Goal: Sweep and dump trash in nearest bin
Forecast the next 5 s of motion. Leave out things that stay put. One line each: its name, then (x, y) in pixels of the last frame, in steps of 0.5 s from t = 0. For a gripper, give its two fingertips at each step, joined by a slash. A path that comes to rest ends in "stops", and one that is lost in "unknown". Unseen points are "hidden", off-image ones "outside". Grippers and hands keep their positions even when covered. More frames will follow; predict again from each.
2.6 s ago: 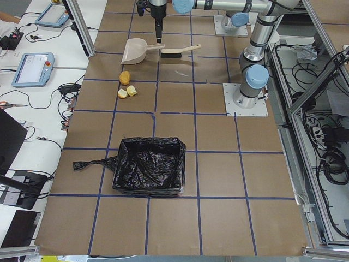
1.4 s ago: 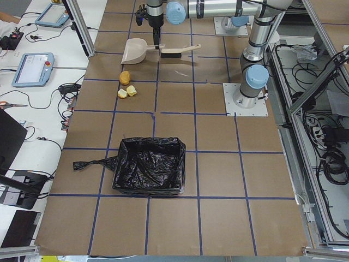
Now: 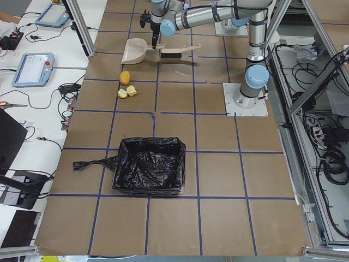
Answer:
beige dustpan: (139, 51) (139, 51) (139, 51) (139, 51) (136, 51) (130, 51) (124, 51) (127, 62) (132, 75) (132, 87) (129, 98)
robot's left gripper: (154, 50)/(156, 40) (158, 48)/(160, 39) (157, 50)/(159, 42) (156, 52)/(158, 45) (156, 52)/(157, 49) (151, 51)/(152, 48) (143, 52)/(145, 49) (143, 62)/(146, 59) (148, 78)/(153, 75) (145, 96)/(150, 95) (133, 111)/(139, 111)
robot's right gripper: outside outside outside outside (169, 1)/outside (173, 6)/outside (177, 11)/(175, 5) (180, 23)/(178, 16) (188, 42)/(185, 35) (193, 51)/(190, 43) (192, 52)/(189, 45)

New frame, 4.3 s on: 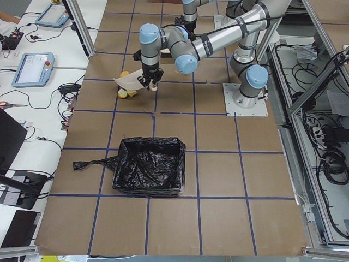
beige dustpan: (134, 81) (130, 93) (127, 104) (124, 107) (124, 108) (125, 107) stops
hand brush with black bristles: (178, 52) (178, 52) (178, 52) (178, 52) (173, 51) (162, 51) (151, 50) (146, 54) (142, 58) (137, 63) (135, 69)
robot's left gripper: (149, 90)/(154, 87) (139, 104)/(144, 103) (128, 118)/(134, 118) (121, 126)/(127, 125) (121, 124)/(127, 124) (123, 122)/(129, 122) stops
robot's right gripper: (192, 48)/(189, 41) (192, 52)/(189, 44) (192, 53)/(189, 46) (191, 52)/(190, 49) (188, 50)/(187, 48) (178, 48)/(177, 46) (164, 54)/(164, 52) (154, 59)/(157, 57) (150, 66)/(153, 64) (147, 70)/(150, 69) (145, 77)/(147, 75)

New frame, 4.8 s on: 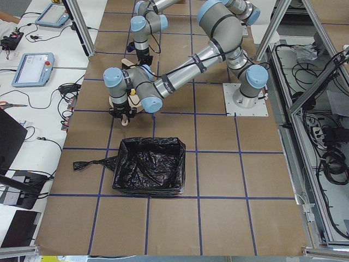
hand brush with black bristles: (134, 67) (136, 72) (137, 77) (140, 81) (145, 82) (143, 74) (134, 65) (132, 70) (129, 75) (131, 80) (138, 85)
yellow bread chunk: (131, 91) (131, 93) (131, 95) (132, 97) (133, 101) (134, 102) stops
robot's right gripper: (144, 75)/(147, 73) (149, 80)/(151, 78) (153, 84)/(154, 81) (158, 87)/(157, 85) (163, 89)/(161, 87) (158, 72)/(157, 70) (145, 63)/(146, 61) (140, 67)/(141, 65) (140, 78)/(140, 76) (147, 89)/(146, 87) (152, 92)/(152, 90)

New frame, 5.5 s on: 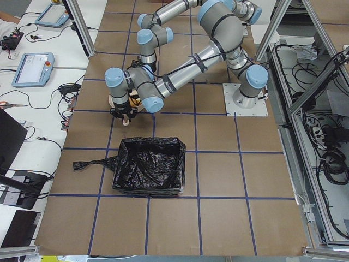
beige dustpan: (127, 104) (125, 103) (124, 102) (129, 108) (138, 119) (147, 130) (152, 145) (153, 162) (152, 175) (148, 174) (143, 172)
hand brush with black bristles: (137, 83) (143, 71) (149, 59) (157, 53) (165, 52) (173, 52) (178, 52) stops
orange oval bread roll: (133, 100) (133, 100) (133, 99) (137, 104) (144, 115) (150, 126) (153, 137) (153, 149) (152, 158) hidden hidden
pale yellow bread chunk: hidden hidden hidden hidden hidden hidden (158, 148) (159, 162) (157, 170) (150, 163) (143, 157)
yellow bread chunk: (136, 103) (136, 102) (136, 100) (142, 106) (152, 118) (162, 129) (167, 140) (166, 150) (166, 157) hidden hidden
robot's left gripper: (124, 122)/(130, 121) (124, 121)/(130, 121) (124, 118)/(129, 118) (126, 119)/(132, 118) (137, 126)/(143, 124) (161, 142)/(168, 138) (184, 172)/(190, 168) (188, 191)/(194, 187) (172, 189)/(179, 185) (161, 185)/(169, 183) (155, 186)/(164, 184)
robot's right gripper: (152, 91)/(151, 88) (150, 79)/(150, 77) (156, 59)/(156, 57) (177, 46)/(177, 43) (189, 48)/(189, 46) (190, 52)/(190, 49) (190, 52)/(189, 50) (190, 53)/(189, 47) (185, 41)/(185, 32) (174, 16)/(174, 8) outside

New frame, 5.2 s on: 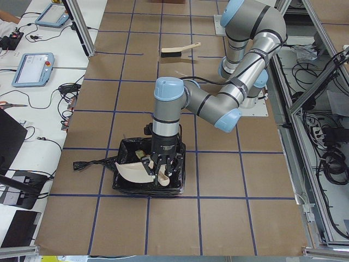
beige dustpan: (141, 172) (143, 165) (144, 159) (140, 166) (145, 166) (143, 143) (136, 103) (131, 79) (126, 64) (120, 54) (121, 50)
robot's left gripper: (156, 184)/(164, 183) (152, 177)/(161, 176) (147, 166)/(156, 165) (145, 173)/(153, 172) (151, 175)/(161, 174) (158, 160)/(167, 159) (153, 116)/(161, 115) (148, 87)/(154, 85) (145, 76)/(150, 73) (138, 66)/(142, 64) (136, 56)/(139, 52)

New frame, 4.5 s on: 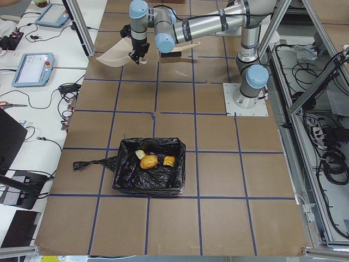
beige dustpan: (119, 54) (121, 49) (124, 45) (128, 48) (133, 52) (135, 51) stops
robot's left gripper: (138, 65)/(142, 62) (136, 55)/(139, 52) (143, 50)/(144, 47) (150, 54)/(151, 51) (152, 54)/(153, 51) (154, 51)/(155, 48) (148, 50)/(151, 41) (154, 49)/(156, 39) (168, 45)/(168, 34) stops

